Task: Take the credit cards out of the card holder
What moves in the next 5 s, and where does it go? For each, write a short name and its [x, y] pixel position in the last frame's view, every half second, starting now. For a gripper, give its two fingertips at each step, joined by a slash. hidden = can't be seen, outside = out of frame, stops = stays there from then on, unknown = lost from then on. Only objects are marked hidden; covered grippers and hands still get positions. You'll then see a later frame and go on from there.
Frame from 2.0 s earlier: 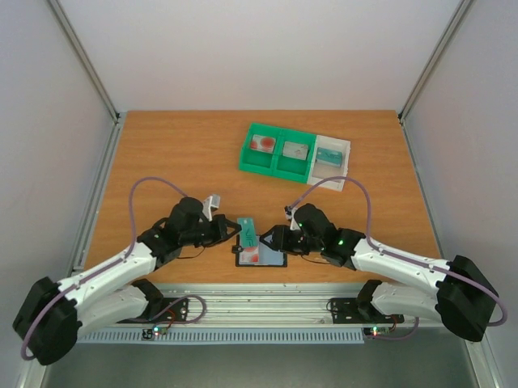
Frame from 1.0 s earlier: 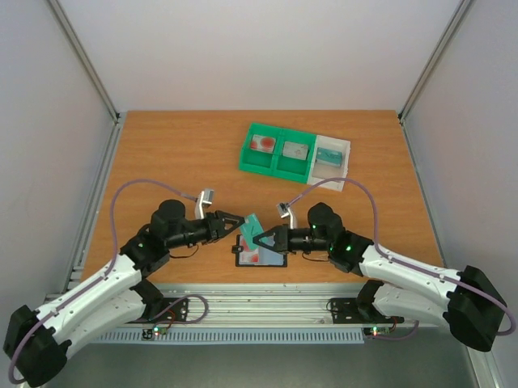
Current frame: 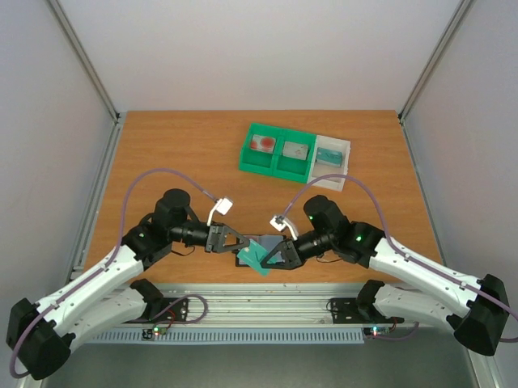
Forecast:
teal VIP card: [255, 257] [258, 232] [259, 220] [260, 208] [273, 194] [303, 167] [328, 154] [329, 154] [329, 151] [329, 153] [329, 156]
robot's left gripper: [248, 243]/[248, 243] [246, 222]/[246, 222] [239, 205]/[239, 205] [235, 205]/[236, 203] [224, 213]/[238, 208] [222, 220]/[244, 219] [224, 229]/[247, 229] stops
robot's right gripper: [263, 267]/[264, 263] [264, 252]/[269, 243] [264, 226]/[267, 223] [271, 220]/[271, 220] [282, 207]/[282, 207] [306, 177]/[306, 177] [335, 159]/[335, 159] [337, 155]/[337, 155] [330, 151]/[330, 151] [331, 152]/[333, 153] [336, 152]/[341, 154]

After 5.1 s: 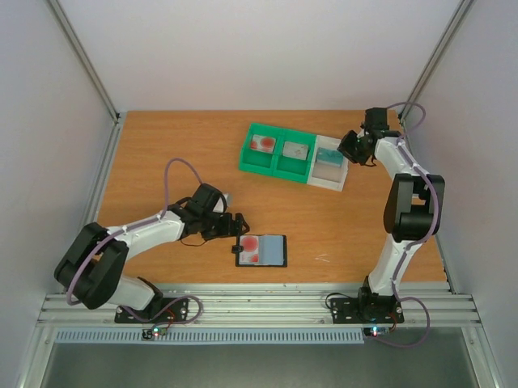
robot's left gripper: [226, 233]/[249, 230] [231, 236]/[251, 232] [238, 237]/[250, 233] [239, 241]/[245, 240] [239, 246]/[240, 246] stops
robot's right gripper: [338, 150]/[343, 152] [327, 159]/[332, 161] [289, 192]/[294, 193] [260, 232]/[266, 231] [255, 245]/[260, 243] [255, 250]/[260, 249] [258, 250]/[259, 249] [259, 249]/[262, 248] [256, 250]/[259, 249] [259, 250]/[259, 250] [265, 250]/[265, 250]

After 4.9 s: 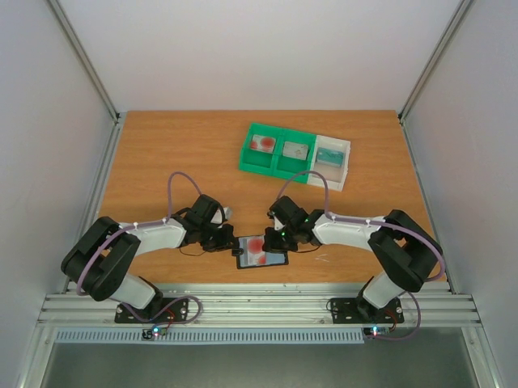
card with red circles: [257, 251] [261, 249] [260, 236] [258, 220] [255, 214] [256, 218] [260, 231] [260, 237] [260, 234] [261, 212] [266, 177]
robot's left gripper: [239, 246]/[239, 246] [236, 245]/[244, 243] [239, 233]/[252, 228] [244, 225]/[250, 219] [246, 218]/[247, 217] [247, 219]/[247, 219] [250, 233]/[250, 233] [249, 235]/[249, 235] [247, 232]/[251, 234] [227, 216]/[244, 219] [215, 223]/[236, 225]
robot's right gripper: [263, 250]/[263, 250] [267, 247]/[267, 247] [266, 236]/[266, 236] [265, 220]/[265, 220] [262, 214]/[262, 214] [267, 215]/[273, 211] [266, 224]/[272, 213] [267, 224]/[268, 223] [268, 223]/[268, 223] [268, 202]/[268, 202] [275, 167]/[275, 167]

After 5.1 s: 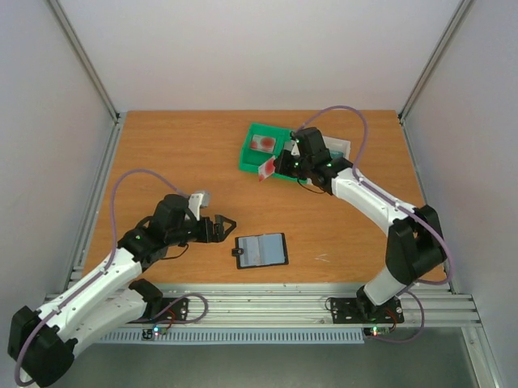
card with red circles: [268, 168] [266, 153] [265, 142] stops
robot's left gripper: [213, 224]/[235, 226] [212, 227]/[235, 228] [213, 230]/[236, 231] [215, 230]/[237, 231] [215, 231]/[238, 232] [215, 234]/[239, 233] [218, 243]/[239, 242] [229, 247]/[244, 244] [230, 251]/[243, 247] [227, 247]/[238, 244] [228, 244]/[239, 240]
robot's right gripper: [275, 163]/[275, 163] [270, 142]/[270, 142] [269, 134]/[269, 134] [267, 132]/[267, 132] [268, 133]/[271, 133] [266, 130]/[273, 131] [269, 148]/[276, 150] [263, 196]/[270, 196] [253, 238]/[260, 236] [254, 250]/[259, 248] [258, 249]/[258, 249]

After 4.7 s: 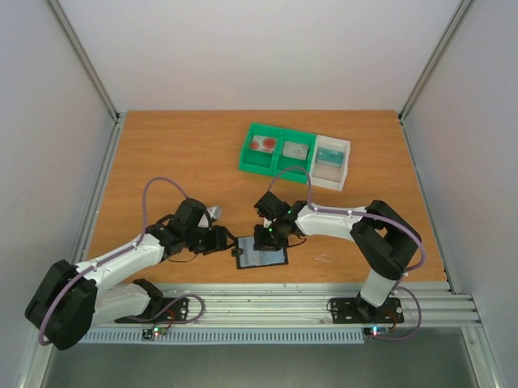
robot's left gripper: [227, 246]/[237, 243] [229, 242]/[242, 238] [236, 236]/[246, 232] [237, 240]/[246, 237] [241, 238]/[245, 236] [245, 236]/[247, 236] [247, 235]/[247, 235] [249, 234]/[249, 234] [250, 234]/[251, 233] stops
robot's right gripper: [255, 250]/[258, 249] [258, 249]/[258, 249] [257, 249]/[257, 249] [257, 249]/[257, 249] [257, 249]/[257, 249] [257, 249]/[257, 249] [256, 249]/[257, 248] [256, 248]/[258, 248] [256, 247]/[258, 247] [255, 244]/[259, 243] [261, 242]/[267, 240]

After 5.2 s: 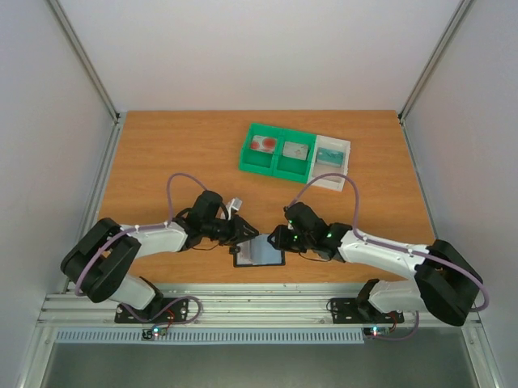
white floral card: hidden [256, 250] [263, 250] [265, 250] [264, 250] [264, 249] [264, 249] [257, 248] [250, 240] [251, 226] [252, 224]
robot's left gripper: [255, 236]/[258, 234] [263, 235]/[267, 232] [261, 236]/[266, 233] [248, 239]/[253, 236] [250, 241]/[255, 239] [253, 241]/[257, 238] [257, 239]/[257, 239] [251, 237]/[251, 237] [242, 232]/[242, 232] [241, 217]/[241, 217] [241, 216]/[243, 214]
robot's right gripper: [269, 241]/[274, 239] [279, 236]/[286, 234] [271, 242]/[279, 239] [272, 246]/[274, 245] [272, 248]/[273, 248] [271, 248]/[272, 248] [271, 248]/[272, 248] [272, 247]/[272, 247] [262, 242]/[271, 239] [252, 236]/[264, 232] [255, 230]/[255, 230]

